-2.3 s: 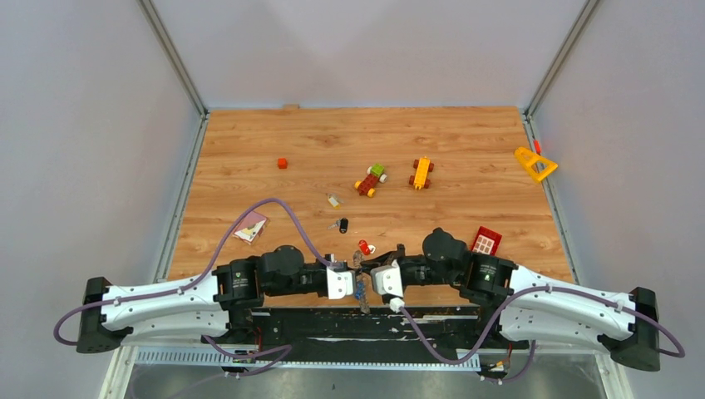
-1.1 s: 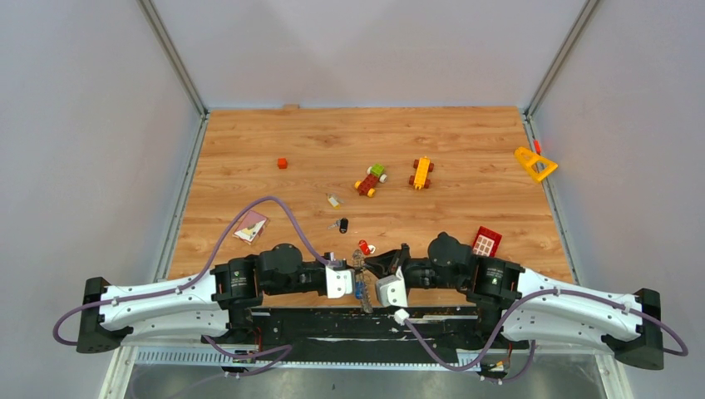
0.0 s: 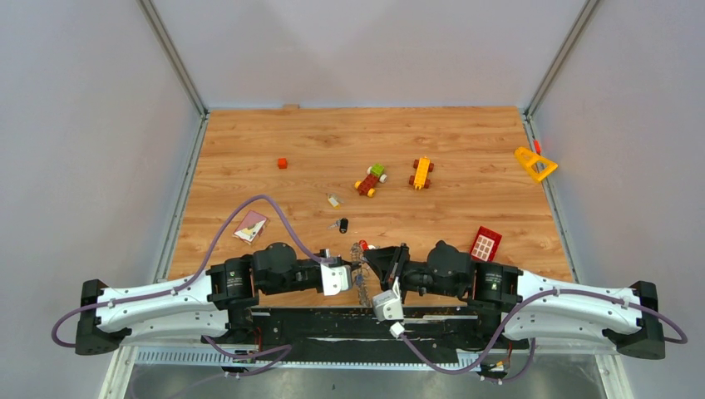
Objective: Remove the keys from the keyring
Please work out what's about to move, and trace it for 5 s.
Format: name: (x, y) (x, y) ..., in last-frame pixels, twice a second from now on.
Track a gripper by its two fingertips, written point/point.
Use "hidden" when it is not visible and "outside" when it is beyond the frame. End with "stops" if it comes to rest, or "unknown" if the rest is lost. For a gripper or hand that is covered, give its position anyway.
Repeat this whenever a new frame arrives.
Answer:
large metal keyring with blue-tagged key: (360, 276) (362, 273) (361, 273) (359, 275) (355, 277) (355, 276) (360, 275) (353, 282) (350, 284) (351, 286) (354, 293)
robot's left gripper: (361, 266)/(361, 266) (362, 265)/(362, 265) (361, 264)/(361, 264) (356, 265)/(356, 265) (353, 266)/(353, 266) (357, 266)/(357, 266) (358, 263)/(358, 263) (350, 272)/(350, 272) (349, 272)/(349, 272) (350, 275)/(350, 275) (348, 281)/(348, 281)
robot's right gripper: (364, 253)/(364, 252) (366, 251)/(366, 250) (369, 252)/(369, 251) (368, 258)/(368, 257) (366, 263)/(366, 261) (365, 262)/(366, 260) (369, 262)/(370, 261) (364, 270)/(364, 268) (360, 270)/(360, 269) (361, 273)/(361, 271) (362, 276)/(362, 274)

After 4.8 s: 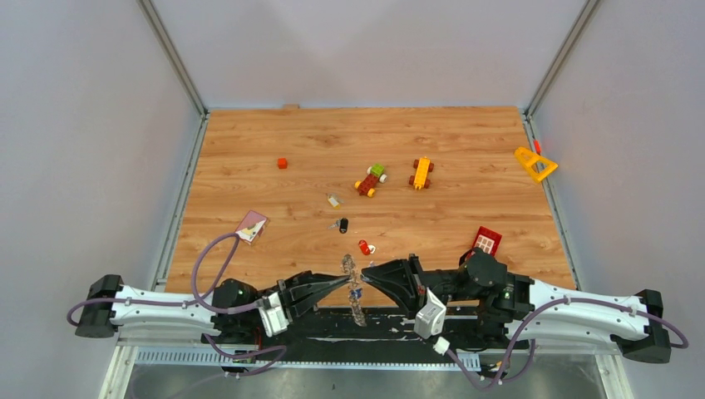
large metal keyring with blue-tagged key: (354, 290) (359, 298) (369, 297) (372, 293) (368, 291) (367, 290) (368, 287) (369, 287) (367, 288) stops
robot's left gripper: (351, 278)/(351, 278) (343, 286)/(343, 286) (344, 286)/(345, 289) (357, 273)/(359, 287) (365, 277)/(366, 286) (365, 273)/(367, 284) (365, 274)/(366, 277) (367, 273)/(368, 275) (367, 273)/(367, 273) (363, 268)/(363, 268) (361, 271)/(361, 271)

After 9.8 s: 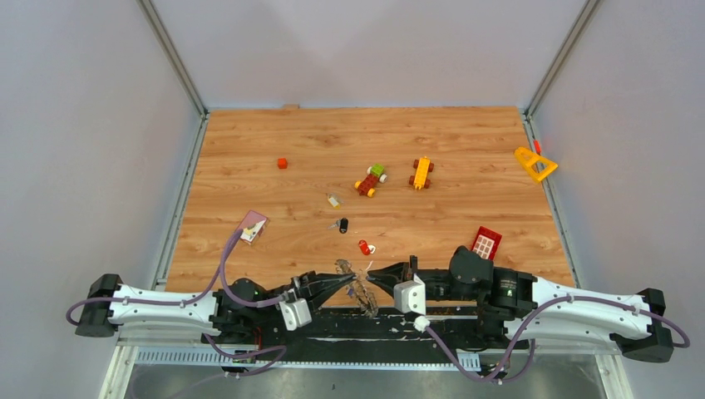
large metal keyring with blue-tagged key: (357, 288) (359, 284) (361, 279) (362, 279) (363, 279) (365, 276) (366, 271) (379, 286) (374, 308) (380, 315) (377, 317)
robot's left gripper: (355, 274)/(355, 274) (359, 272)/(359, 272) (362, 270)/(362, 270) (362, 267)/(362, 267) (362, 265)/(362, 265) (363, 267)/(363, 268) (363, 273)/(365, 279) (358, 296)/(358, 305) (365, 297)/(365, 310) (373, 296)/(373, 310) (376, 301)/(375, 317)
robot's right gripper: (368, 276)/(368, 274) (366, 275)/(366, 274) (362, 273)/(362, 272) (362, 268)/(362, 266) (364, 265)/(364, 263) (369, 261)/(369, 259) (375, 251)/(375, 250) (381, 263)/(381, 262) (376, 290)/(376, 288) (380, 300)/(379, 299) (381, 305)/(381, 304)

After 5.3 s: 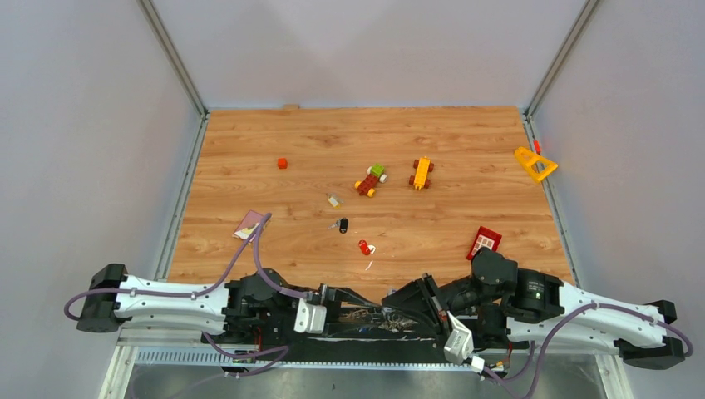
large metal keyring with blue-tagged key: (376, 319) (381, 319) (384, 319) (387, 319) (384, 307) (377, 292) (368, 275) (361, 265) (359, 260) (357, 257) (355, 255)
robot's left gripper: (381, 308)/(379, 324) (388, 302)/(386, 320) (389, 309)/(389, 314) (388, 312)/(388, 312) (382, 306)/(382, 306) (372, 286)/(372, 286) (367, 278)/(367, 278) (358, 268)/(358, 268) (356, 262)/(356, 262) (355, 257)/(355, 257) (354, 256)/(354, 256)
robot's right gripper: (382, 306)/(381, 305) (383, 310)/(383, 309) (383, 310)/(382, 309) (386, 309)/(385, 308) (390, 302)/(390, 301) (399, 297)/(398, 294) (394, 296)/(393, 291) (371, 279)/(372, 268) (365, 264)/(369, 252) (361, 260)/(365, 250) (356, 262)/(359, 254)

